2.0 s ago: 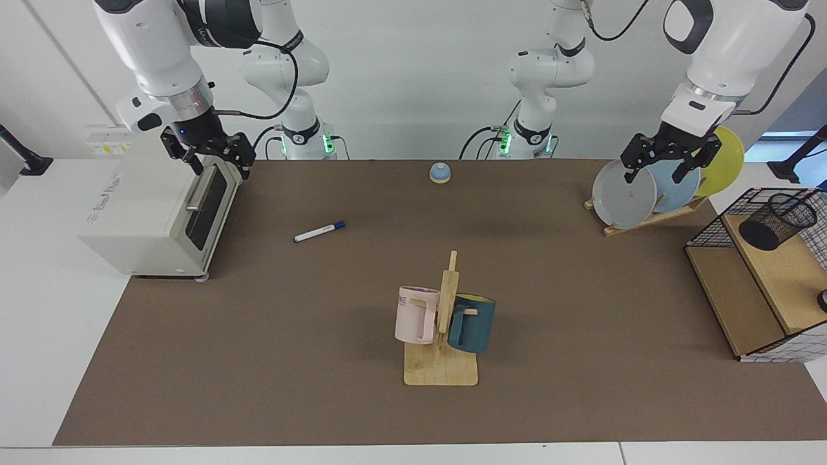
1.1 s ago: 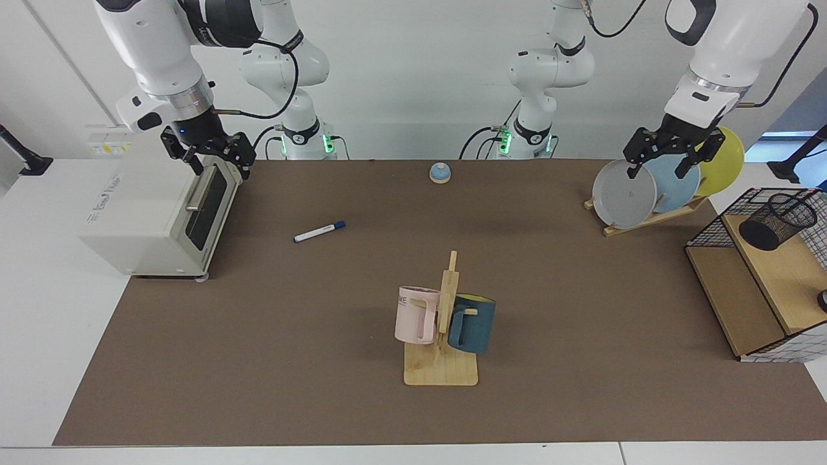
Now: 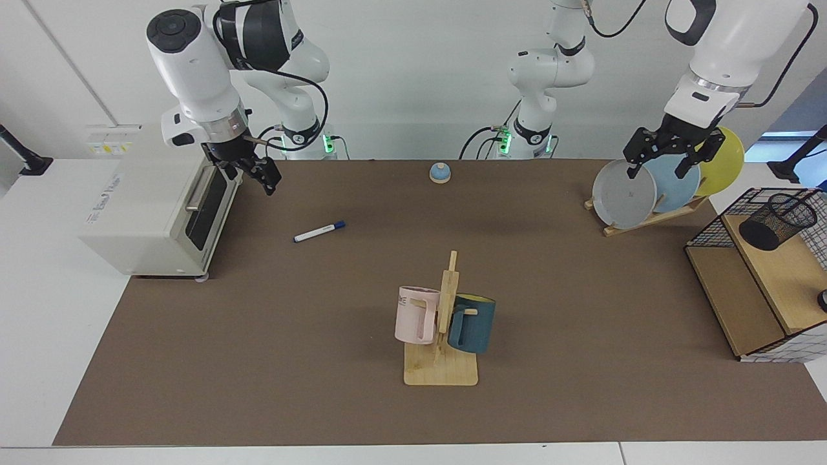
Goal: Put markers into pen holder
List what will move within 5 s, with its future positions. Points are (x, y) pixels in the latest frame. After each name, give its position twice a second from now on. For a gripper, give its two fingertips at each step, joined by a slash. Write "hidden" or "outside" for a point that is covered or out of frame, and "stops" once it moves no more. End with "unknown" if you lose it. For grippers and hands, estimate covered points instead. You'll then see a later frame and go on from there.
white marker with blue cap: (319, 231) (319, 231) (319, 231) (319, 231) (319, 228) (325, 222) (378, 210) (426, 201) (465, 199) (489, 200) (500, 201)
robot's left gripper: (633, 176)/(678, 176) (633, 176)/(678, 176) (633, 176)/(678, 176) (633, 176)/(678, 176) (618, 172)/(665, 177) (583, 166)/(629, 176) (582, 166)/(628, 176) (563, 161)/(605, 180) (542, 167)/(570, 196) (535, 170)/(549, 200) (525, 171)/(533, 200)
robot's right gripper: (236, 178)/(271, 193) (282, 198)/(302, 222) (297, 215)/(312, 238) (300, 217)/(313, 240) (301, 225)/(311, 238) (314, 228)/(317, 232) (367, 218)/(370, 222) (418, 203)/(420, 208) (458, 206)/(459, 211) (471, 212)/(471, 217) (487, 206)/(488, 211)

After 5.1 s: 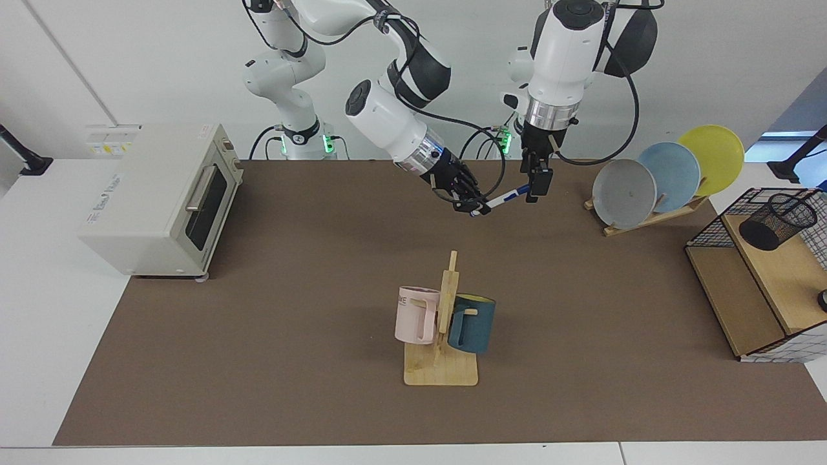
white marker with blue cap: (501, 200) (501, 200) (504, 200) (531, 204) (614, 210) (714, 194) (778, 177) (812, 185) (817, 194) (808, 210) (801, 218)
robot's left gripper: (524, 173)/(530, 201) (521, 192)/(522, 200) (522, 195)/(522, 201) (548, 196)/(549, 202) (638, 200)/(642, 205) (744, 174)/(750, 180) (804, 157)/(812, 162) outside outside outside (821, 181)/outside
robot's right gripper: (487, 207)/(488, 212) (488, 207)/(489, 212) (489, 207)/(489, 212) (481, 195)/(485, 219) (423, 172)/(445, 191) (308, 170)/(342, 179) (244, 181)/(289, 182) (238, 185)/(284, 181) (229, 182)/(274, 180) (219, 184)/(265, 183) (219, 183)/(264, 183)

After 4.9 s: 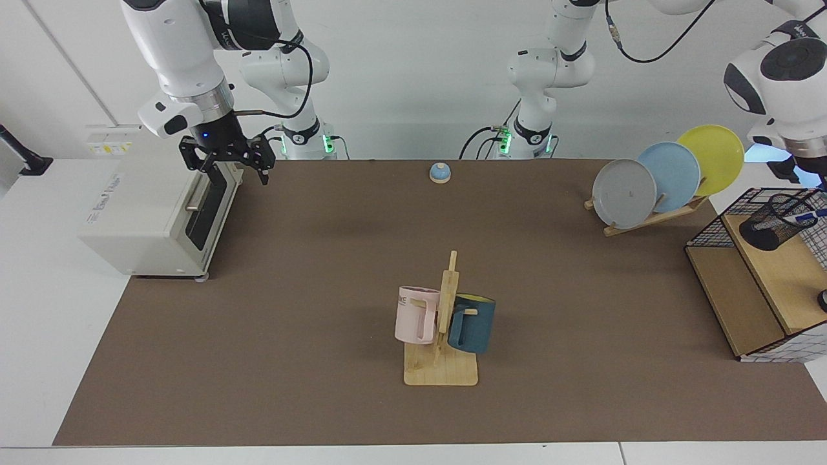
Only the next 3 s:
robot's left gripper: outside (726, 209)/(748, 242) (642, 218)/(675, 247) (583, 200)/(627, 216) (579, 201)/(625, 211) (605, 178)/(657, 186) (598, 183)/(643, 183)

